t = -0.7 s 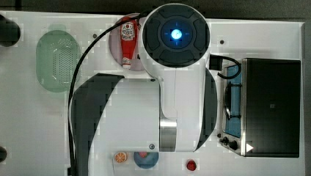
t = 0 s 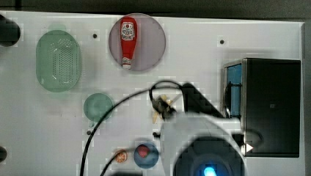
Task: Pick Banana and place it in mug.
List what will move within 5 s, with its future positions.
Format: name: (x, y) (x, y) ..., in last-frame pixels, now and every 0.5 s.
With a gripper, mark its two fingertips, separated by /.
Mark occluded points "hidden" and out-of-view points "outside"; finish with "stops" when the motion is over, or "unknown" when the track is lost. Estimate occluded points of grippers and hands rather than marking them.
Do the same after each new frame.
yellow peeled banana: (163, 109) hidden hidden hidden hidden hidden hidden hidden hidden (98, 115) (100, 109)
gripper: (189, 133)/(165, 108) (178, 124)/(158, 113) (173, 112)/(152, 108) (168, 110)/(151, 107) (167, 110)/(160, 109) (173, 109)/(164, 107) (174, 110)/(164, 108) (158, 112)/(144, 110) (103, 121)/(92, 118) (98, 119)/(88, 115) (100, 115)/(90, 110)

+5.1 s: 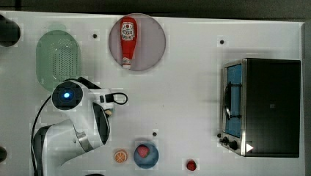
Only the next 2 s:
gripper: (100, 114)/(89, 107) (102, 114)/(84, 102) (105, 108)/(84, 93) (150, 105)/(130, 78) (189, 118)/(171, 86)

